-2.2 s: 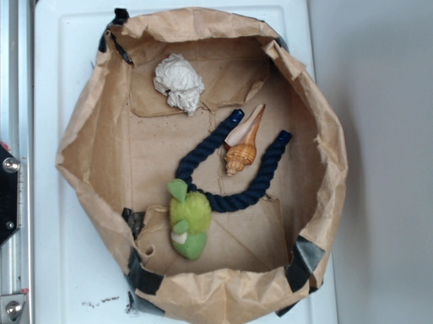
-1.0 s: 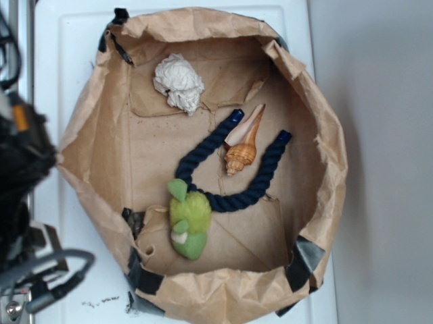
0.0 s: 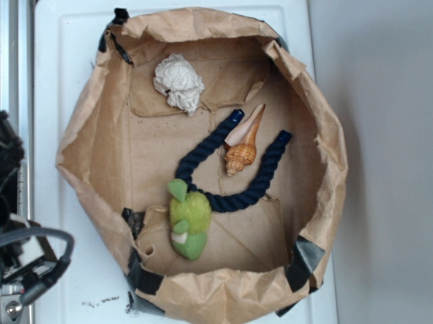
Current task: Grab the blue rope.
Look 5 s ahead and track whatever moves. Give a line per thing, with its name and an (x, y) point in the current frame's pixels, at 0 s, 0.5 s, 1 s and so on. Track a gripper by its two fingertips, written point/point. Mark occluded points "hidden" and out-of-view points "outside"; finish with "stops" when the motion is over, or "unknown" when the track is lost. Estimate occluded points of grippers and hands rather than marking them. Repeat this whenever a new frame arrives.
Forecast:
blue rope: (232, 173) (232, 173) (232, 173) (232, 173) (232, 173) (228, 173) (205, 173) (179, 173) (173, 173) stops
green plush toy: (189, 220) (189, 220) (189, 220) (189, 220) (189, 220) (187, 220) (165, 227) hidden hidden hidden hidden
black robot gripper: outside (101, 159)/(149, 196) (193, 133)/(247, 171) (210, 134)/(262, 170) (216, 143)/(264, 174) (204, 164)/(251, 187) (170, 186)/(214, 201) (131, 188)/(170, 201) (109, 184)/(146, 198) (106, 183)/(142, 200) (116, 190)/(149, 209)

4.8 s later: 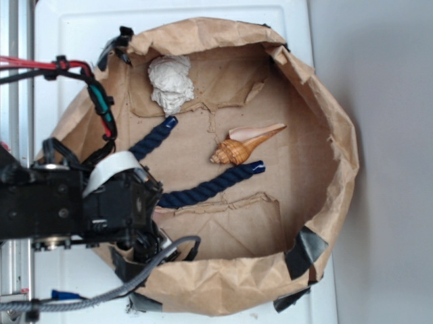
blue rope: (172, 173) (172, 173) (172, 173) (179, 172) (188, 170) (193, 168) stops
orange spiral seashell: (243, 144) (243, 144) (243, 144) (243, 144) (243, 144) (243, 144) (245, 138) (249, 136) (251, 136) hidden hidden
green plush toy: hidden hidden hidden (154, 233) (193, 238) (185, 232) (192, 231) (192, 230) (194, 230) stops
black robot gripper: (116, 190)/(149, 209) (117, 190)/(150, 208) (121, 187)/(157, 203) (184, 195)/(221, 206) (217, 198)/(251, 206) (211, 184)/(245, 192) (225, 171)/(248, 180) (228, 168)/(243, 182) (227, 165)/(242, 181) (228, 164)/(243, 180) (226, 166)/(240, 182)

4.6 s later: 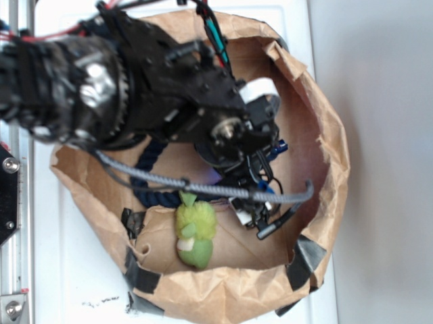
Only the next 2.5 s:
blue rope: (194, 167) (194, 167) (193, 167) (192, 166) (173, 179) (188, 193)
green plush toy: (195, 230) (196, 228) (196, 228) (194, 230) (167, 239) (200, 244)
black robot gripper: (229, 163)/(244, 180) (225, 167)/(239, 182) (218, 169)/(231, 185) (204, 171)/(217, 187) (181, 179)/(194, 195) (194, 193)/(204, 210)

